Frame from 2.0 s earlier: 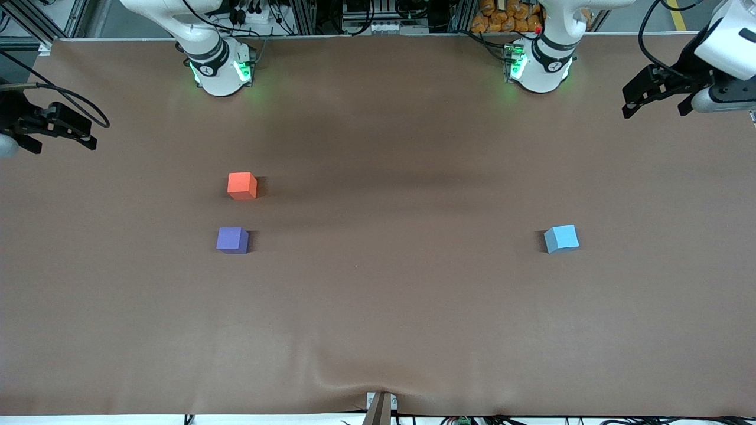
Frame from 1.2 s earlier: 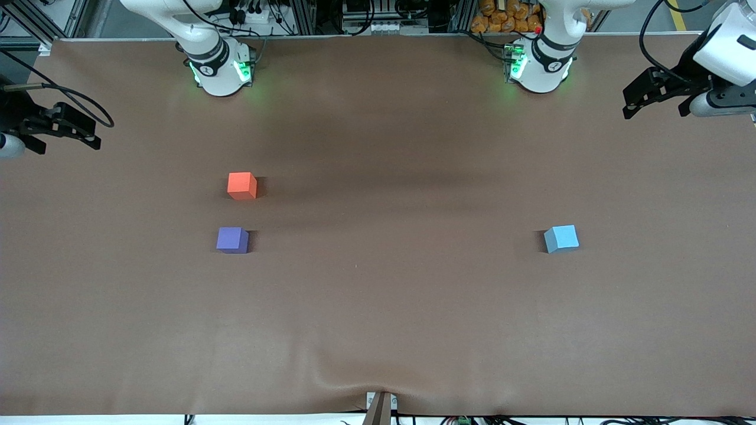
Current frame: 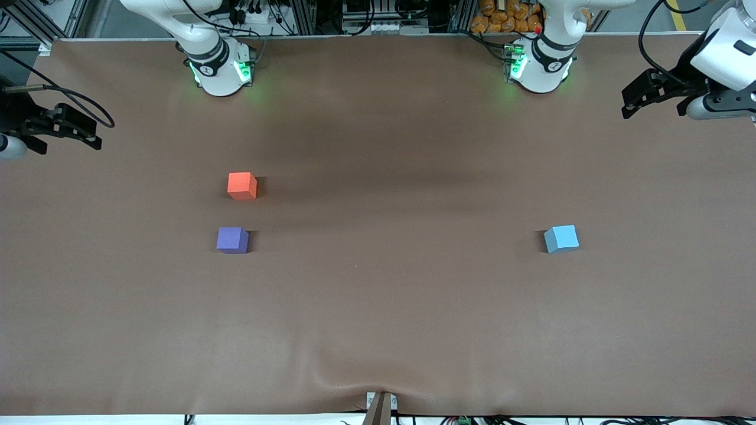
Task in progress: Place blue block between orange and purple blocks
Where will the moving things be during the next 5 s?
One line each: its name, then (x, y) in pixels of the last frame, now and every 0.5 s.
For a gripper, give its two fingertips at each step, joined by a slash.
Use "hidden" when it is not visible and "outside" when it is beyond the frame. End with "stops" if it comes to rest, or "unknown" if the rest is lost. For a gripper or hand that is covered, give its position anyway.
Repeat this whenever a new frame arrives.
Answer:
robot's left gripper: (627, 115)/(678, 112) (628, 115)/(678, 112) (631, 116)/(682, 112) (632, 120)/(682, 117) (632, 123)/(683, 119) (632, 124)/(682, 120) (629, 142)/(677, 138) (594, 199)/(632, 195) (573, 219)/(607, 214) (559, 229)/(590, 225) (552, 237)/(582, 233)

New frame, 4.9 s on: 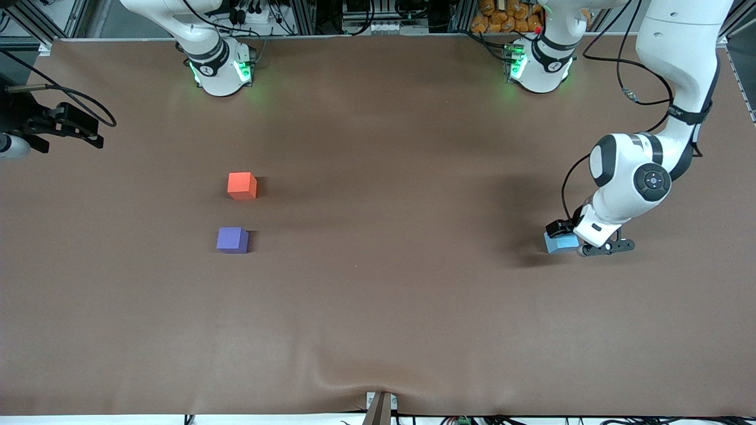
light blue block: (562, 238) (555, 239) (499, 236) hidden hidden hidden hidden (328, 192) stops
robot's left gripper: (552, 236)/(582, 232) (550, 240)/(569, 238) (496, 234)/(515, 236) (391, 202)/(409, 206) (334, 187)/(352, 189) (315, 179)/(333, 180) (314, 190)/(346, 191) (376, 187)/(418, 183) (517, 194)/(564, 189) (582, 193)/(629, 182) (605, 189)/(650, 181)
robot's right gripper: (49, 148)/(100, 143) (52, 147)/(102, 142) (52, 147)/(102, 142) (51, 147)/(101, 142) (52, 146)/(102, 141) (52, 145)/(102, 141) (57, 147)/(107, 142) (92, 186)/(137, 180) (146, 199)/(186, 194) (240, 201)/(277, 203) (299, 198)/(332, 199)

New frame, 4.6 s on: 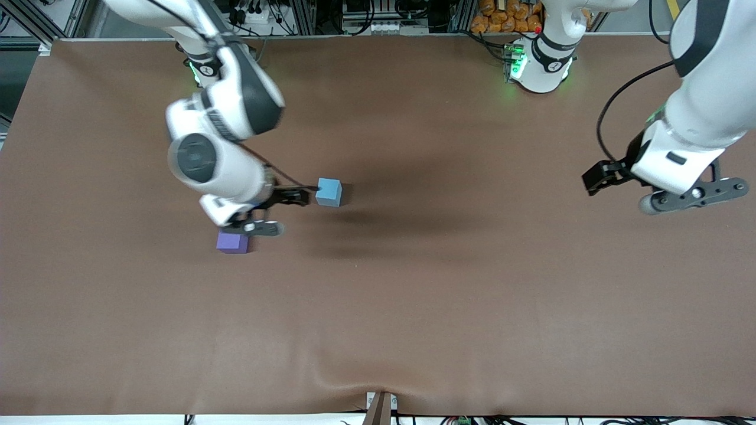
light blue block: (328, 192) (328, 192) (328, 192) (325, 194) (306, 199) (232, 209) (225, 210) (231, 210) (237, 210) stops
robot's left gripper: (593, 192)/(640, 182) (606, 186)/(651, 178) (614, 184)/(659, 177) (609, 180)/(656, 173) (607, 179)/(654, 173) (604, 178)/(651, 173) (594, 176)/(641, 172) (600, 167)/(647, 162) (610, 150)/(660, 146) (615, 148)/(665, 146) (617, 147)/(667, 144)
robot's right gripper: (265, 201)/(301, 202) (301, 196)/(333, 197) (308, 190)/(339, 191) (317, 191)/(341, 191) (299, 191)/(317, 192) (210, 208)/(228, 207) (214, 206)/(232, 206) (219, 208)/(235, 208) (230, 209)/(246, 208) (230, 209)/(247, 208) (212, 215)/(244, 213)

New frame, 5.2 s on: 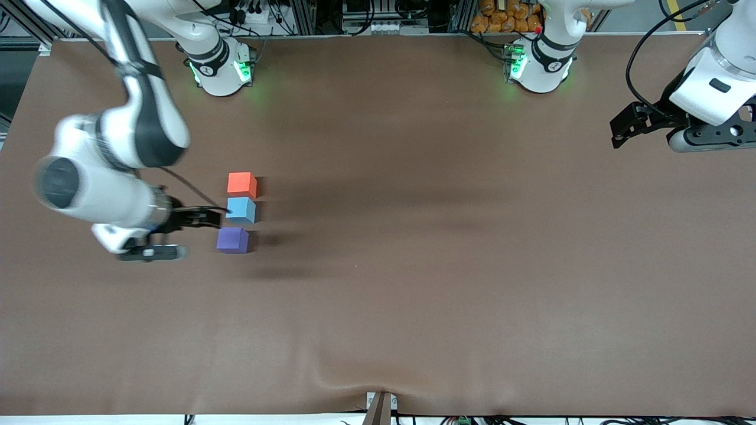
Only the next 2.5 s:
robot's left gripper: (617, 145)/(668, 142) (623, 138)/(674, 135) (637, 136)/(688, 131) stops
robot's right gripper: (181, 226)/(217, 224) (72, 200)/(116, 203) (17, 157)/(69, 160) (32, 144)/(82, 147) stops

